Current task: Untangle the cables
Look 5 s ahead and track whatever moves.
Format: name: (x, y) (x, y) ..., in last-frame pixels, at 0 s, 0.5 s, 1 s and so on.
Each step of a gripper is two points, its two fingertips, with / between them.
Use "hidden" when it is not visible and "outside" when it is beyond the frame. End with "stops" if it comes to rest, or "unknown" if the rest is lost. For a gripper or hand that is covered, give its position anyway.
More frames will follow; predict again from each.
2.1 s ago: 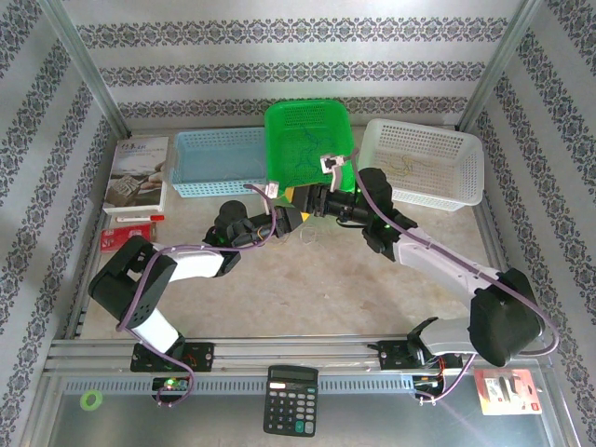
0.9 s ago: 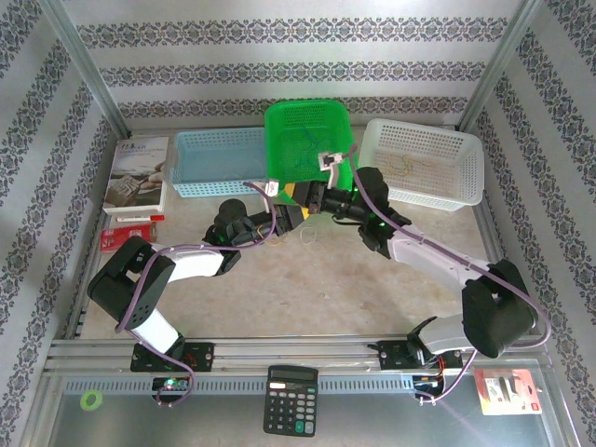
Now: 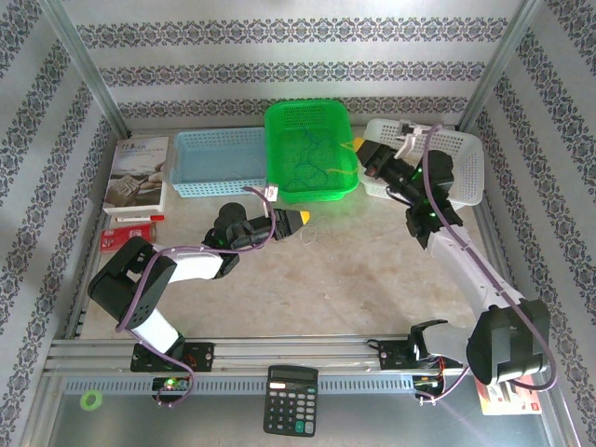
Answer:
yellow cable: (348, 163) (397, 158) (410, 165) (412, 170) hidden (412, 170) stops
white cable: (308, 234) (308, 234) (308, 234) (308, 234) (308, 234) hidden (310, 237) (310, 237) (310, 237) (310, 237) (309, 254)
robot's left gripper: (306, 214)/(309, 215) (302, 215)/(306, 216) (289, 207)/(299, 211) (281, 209)/(298, 214) (274, 209)/(297, 215) (255, 211)/(282, 213) (245, 210)/(272, 209) (244, 211)/(271, 209) (248, 218)/(275, 216) (253, 223)/(279, 220) (254, 221)/(280, 218)
robot's right gripper: (356, 141)/(356, 141) (412, 120)/(412, 120) (418, 129)/(423, 134) (410, 126)/(420, 135) (341, 164)/(353, 168) (291, 233)/(308, 230) (293, 231)/(310, 229) (307, 232)/(307, 232) (317, 234)/(329, 234) (309, 229)/(320, 230) (307, 242)/(307, 242)

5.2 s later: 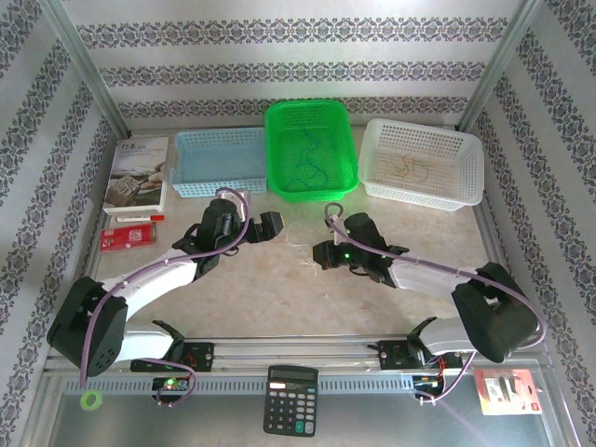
white cable: (298, 246) (303, 254) (304, 255) (304, 255) (302, 238) (297, 203) (294, 191) (296, 193) (301, 194) stops
white cable: (308, 261) (315, 267) stops
robot's left gripper: (255, 222)/(280, 219) (266, 222)/(288, 221) (283, 225)/(301, 229) (286, 231)/(297, 235) (294, 230)/(294, 230) (286, 161)/(286, 161) (282, 153)/(282, 153) (284, 166)/(284, 166) (290, 167)/(290, 167) stops
robot's right gripper: (312, 252)/(312, 252) (319, 264)/(319, 264) (321, 264)/(321, 264) (323, 264)/(323, 264) (324, 261)/(324, 261) (323, 262)/(323, 262) (316, 254)/(326, 253) (318, 248)/(331, 245) (310, 237)/(323, 230) (304, 233)/(316, 226) (298, 238)/(300, 236)

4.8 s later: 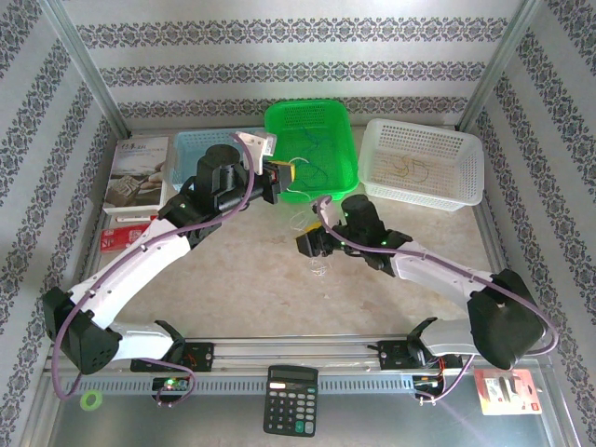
white cable: (301, 197) (301, 196) (282, 178) (236, 135) (215, 123) (216, 134) (218, 148) (216, 157) (211, 164) hidden hidden
robot's left gripper: (293, 168)/(293, 168) (290, 165)/(290, 165) (232, 123)/(232, 123) (214, 87)/(214, 87) (195, 67)/(195, 67) (197, 74)/(197, 74) (201, 101)/(201, 101) (197, 137)/(217, 134) (181, 130)/(212, 123) (198, 160)/(229, 153) (235, 212)/(261, 205)
robot's right gripper: (295, 240)/(305, 232) (304, 240)/(305, 240) (342, 242)/(342, 242) (336, 237)/(347, 237) (338, 233)/(350, 233) (335, 248)/(349, 247) (340, 254)/(355, 253) (338, 259)/(353, 257) (332, 266)/(347, 264) (320, 263)/(334, 260) (318, 253)/(318, 253)

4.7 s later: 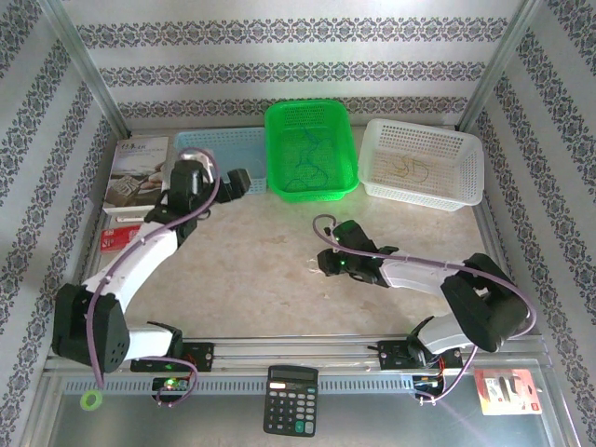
white cable: (319, 267) (315, 263) (312, 252) (310, 238) (304, 242) (301, 234) (303, 221) (316, 205) (311, 211) (321, 191) (314, 176)
robot's left gripper: (215, 182)/(244, 175) (245, 214)/(270, 208) (275, 216)/(294, 216) (296, 215)/(309, 222) (306, 213)/(317, 221) (311, 213)/(315, 217) (312, 212)/(312, 212) (311, 198)/(311, 198) (312, 194)/(312, 194) (313, 180)/(313, 180) (307, 153)/(307, 153)
robot's right gripper: (320, 260)/(324, 259) (320, 236)/(320, 236) (322, 218)/(322, 218) (317, 204)/(318, 204) (309, 199)/(309, 199) (302, 201)/(302, 201) (311, 192)/(321, 191) (328, 209)/(341, 206) (316, 213)/(330, 208) (313, 198)/(324, 195) (319, 209)/(324, 209)

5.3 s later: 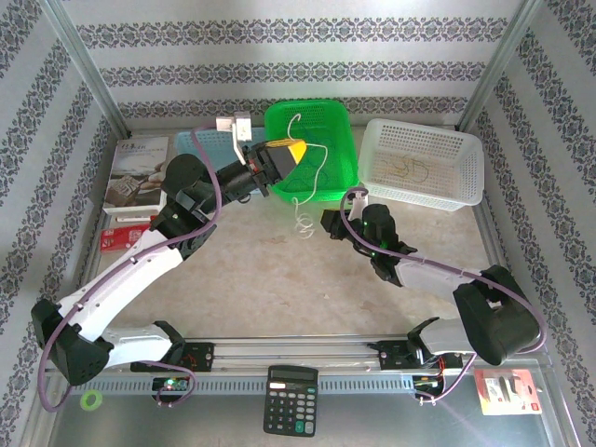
white cable: (307, 181) (312, 167) (307, 178) (311, 176) (315, 174) (314, 175) (314, 175) (316, 170) (286, 152) (271, 147) (239, 136)
robot's left gripper: (304, 145)/(304, 145) (308, 148)/(308, 148) (310, 149)/(310, 149) (311, 150)/(311, 150) (311, 149)/(311, 149) (311, 149)/(311, 149) (311, 149)/(311, 149) (304, 133)/(304, 133) (235, 89)/(235, 89) (203, 87)/(203, 87) (194, 85)/(194, 85)
robot's right gripper: (322, 211)/(326, 211) (319, 207)/(330, 206) (310, 210)/(322, 206) (306, 208)/(318, 204) (304, 210)/(316, 207) (303, 210)/(315, 207) (305, 217)/(311, 216) (323, 229)/(323, 229) (339, 239)/(339, 239) (352, 229)/(353, 229) (339, 229)/(339, 229)

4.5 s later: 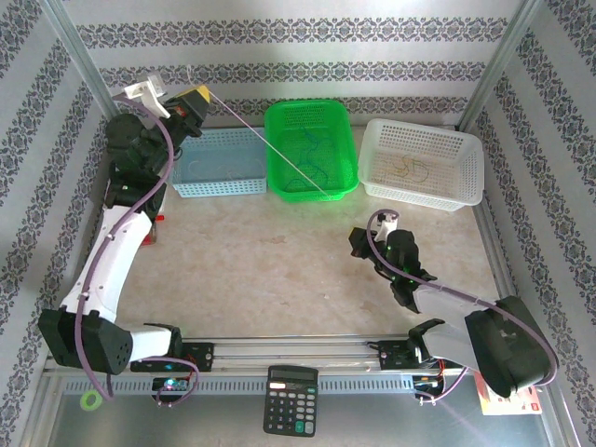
white cable: (271, 147) (239, 136) (206, 125) (187, 116) (213, 123) (215, 154) (223, 165) stops
robot's left gripper: (202, 87)/(202, 87) (194, 85)/(194, 85) (188, 52)/(188, 52) (163, 36)/(163, 36) (179, 71)/(179, 71) (218, 122)/(218, 122) (231, 164)/(235, 164) (210, 142)/(241, 143) (193, 153)/(226, 154) (170, 192)/(205, 192) (173, 211)/(206, 210)
robot's right gripper: (352, 229)/(353, 229) (338, 229)/(338, 229) (316, 219)/(329, 219) (332, 211)/(345, 212) (347, 209)/(360, 211) (349, 216)/(363, 218) (353, 218)/(367, 220) (353, 220)/(368, 222) (357, 216)/(384, 219) (388, 208)/(423, 212) (391, 208)/(425, 212)

